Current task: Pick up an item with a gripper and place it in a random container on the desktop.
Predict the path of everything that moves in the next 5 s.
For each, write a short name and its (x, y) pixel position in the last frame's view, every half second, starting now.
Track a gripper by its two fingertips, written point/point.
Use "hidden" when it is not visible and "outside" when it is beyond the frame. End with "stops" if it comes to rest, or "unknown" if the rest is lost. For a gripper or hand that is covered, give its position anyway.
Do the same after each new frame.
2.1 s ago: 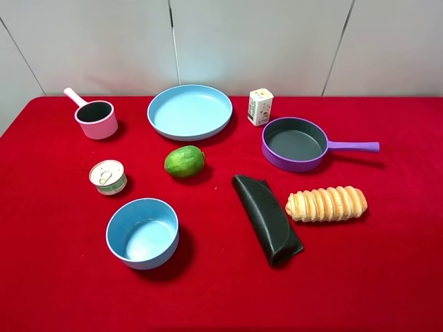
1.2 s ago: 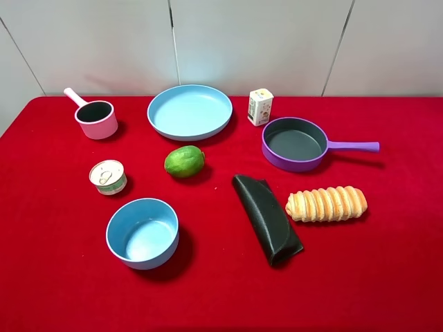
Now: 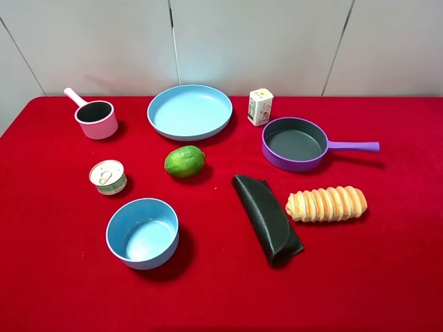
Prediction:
black robot gripper: outside outside outside (12, 165)/(15, 173) (68, 140)/(74, 150) (123, 117)/(132, 128) (176, 101)/(185, 107) (216, 93)/(225, 97) (239, 90)/(247, 93) (249, 93)/(260, 95) (252, 99)/(268, 100)

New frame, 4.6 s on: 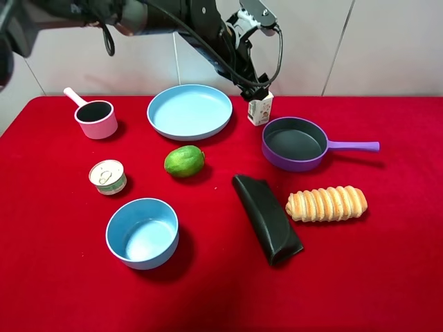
small white milk carton: (260, 107) (260, 107) (260, 107) (260, 107) (260, 107) (261, 107) (261, 107) (261, 107) (259, 106) (253, 98) (243, 85)
black robot gripper: (251, 95)/(264, 96) (252, 100)/(270, 102) (253, 106)/(275, 108) (253, 109)/(275, 113) (253, 110)/(274, 115) (254, 110)/(271, 115) (255, 109)/(269, 115) (255, 109)/(269, 115) (253, 107)/(268, 112) (247, 96)/(263, 100) (238, 79)/(256, 83)

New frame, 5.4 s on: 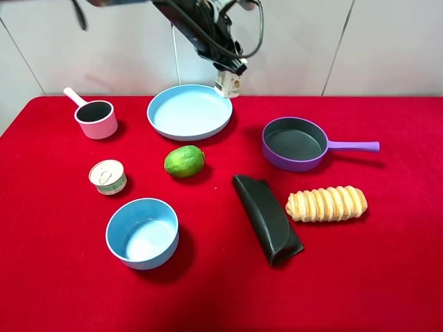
small white milk carton: (230, 77) (180, 67) (129, 60) (98, 69) (74, 83) (77, 86) (86, 96) (93, 104) (94, 109) stops
black robot gripper: (226, 66)/(244, 70) (174, 54)/(189, 60) (123, 45)/(136, 53) (92, 55)/(104, 62) (70, 71)/(83, 79) (74, 77)/(87, 84) (84, 89)/(97, 96) (91, 98)/(105, 105) (93, 104)/(107, 111) stops

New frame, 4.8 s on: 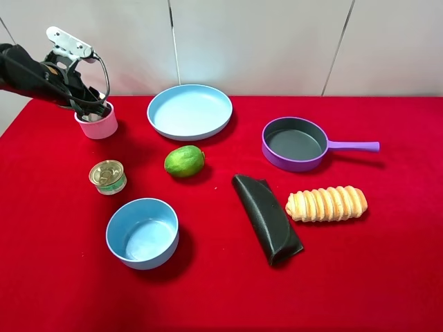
black robot gripper: (93, 106)/(108, 113) (85, 102)/(110, 111) (84, 102)/(110, 109) (79, 86)/(105, 91) (71, 61)/(93, 67) (37, 50)/(52, 61) outside outside outside outside outside

